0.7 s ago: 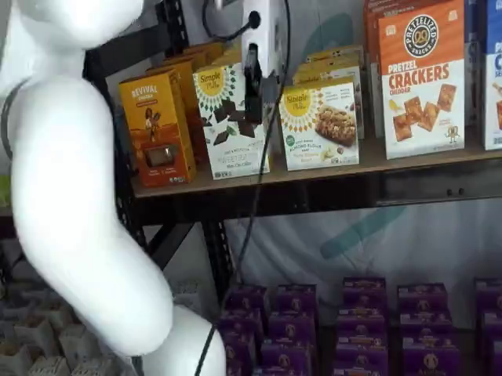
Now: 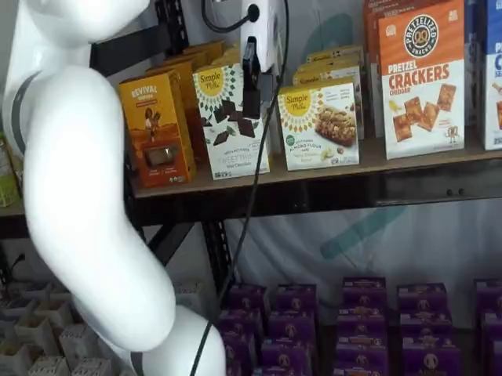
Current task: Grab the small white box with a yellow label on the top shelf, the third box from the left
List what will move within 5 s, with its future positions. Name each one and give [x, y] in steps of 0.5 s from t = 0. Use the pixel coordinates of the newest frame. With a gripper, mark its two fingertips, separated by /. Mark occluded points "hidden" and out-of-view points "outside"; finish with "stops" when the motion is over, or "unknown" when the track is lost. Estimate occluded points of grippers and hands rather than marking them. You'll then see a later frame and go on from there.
gripper: [252, 116]/[264, 100] [251, 111]/[263, 86] [260, 112]/[272, 82] [273, 111]/[283, 81] [283, 115]/[292, 85] [284, 117]/[293, 89] [287, 119]/[294, 95] [287, 123]/[294, 102] [292, 126]/[299, 103] stops

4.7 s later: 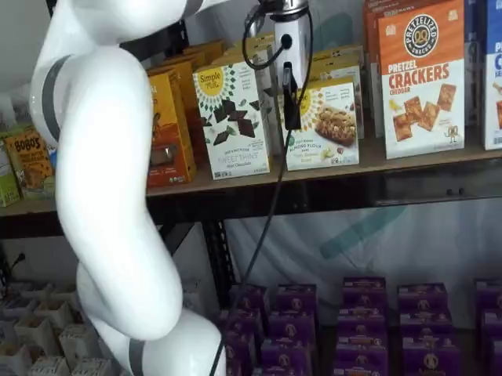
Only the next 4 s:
white and yellow almond flour bar box: [319, 124] [319, 124] [319, 124] [318, 124] [317, 125] [316, 125] [313, 126] [304, 131] [296, 141]
gripper: [294, 128]/[301, 105] [293, 126]/[299, 108] [295, 124]/[299, 109] [296, 122]/[299, 109] [297, 121]/[299, 112] [295, 121]/[298, 112] [291, 120]/[294, 112] [281, 123]/[284, 115] [271, 134]/[275, 126]

